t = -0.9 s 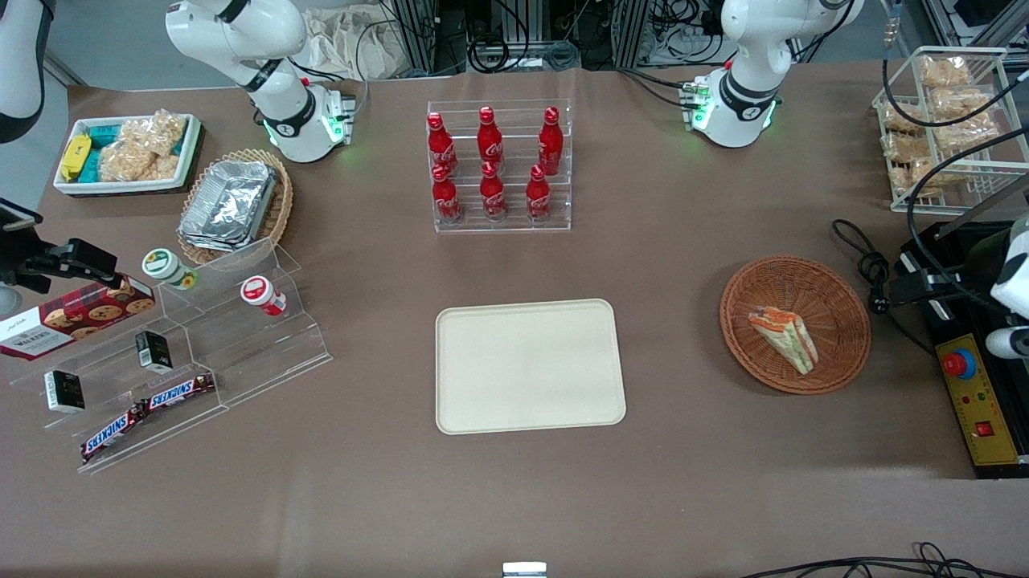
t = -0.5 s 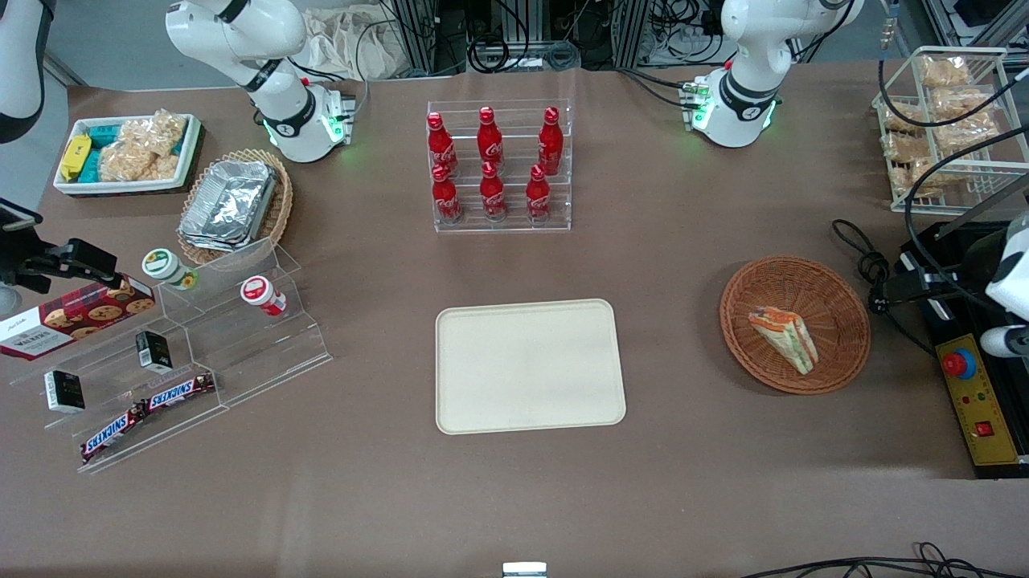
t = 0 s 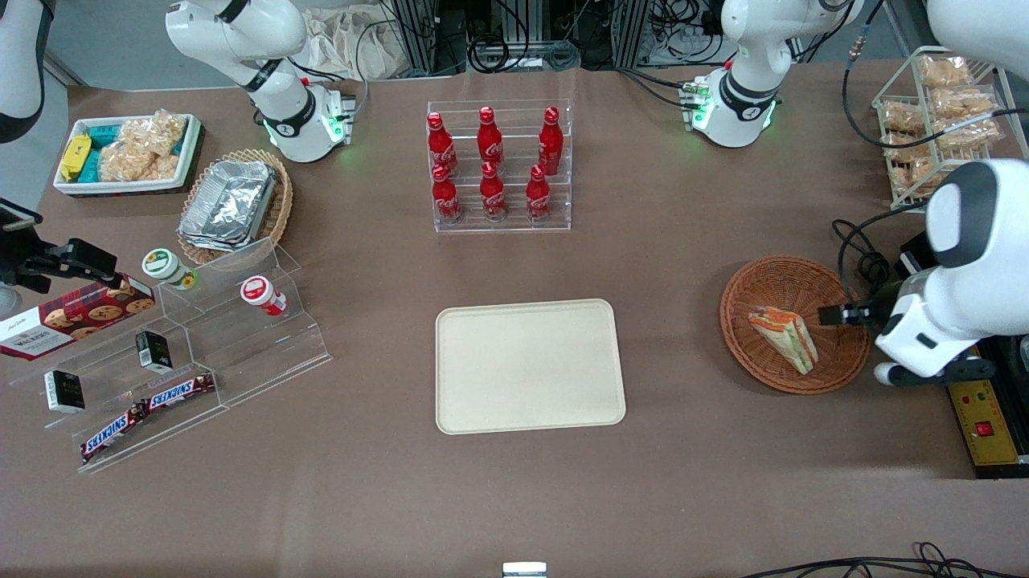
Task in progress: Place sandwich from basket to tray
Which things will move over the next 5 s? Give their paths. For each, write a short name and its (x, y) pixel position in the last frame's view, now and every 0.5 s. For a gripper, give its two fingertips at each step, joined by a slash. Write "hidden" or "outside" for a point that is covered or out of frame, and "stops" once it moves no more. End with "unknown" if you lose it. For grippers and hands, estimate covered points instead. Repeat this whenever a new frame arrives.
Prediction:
wrapped triangular sandwich: (785, 337) (785, 337) (785, 337) (784, 336) (805, 325) (815, 313) (741, 318) hidden hidden (597, 369) (597, 369)
gripper: (826, 324)/(882, 318) (792, 335)/(840, 327) (780, 348)/(820, 333) (774, 361)/(804, 343) (807, 340)/(819, 334) (845, 329)/(855, 325) (678, 334)/(688, 333) (598, 365)/(607, 366) (585, 375)/(606, 376) (612, 367)/(664, 364) (770, 327)/(836, 325)

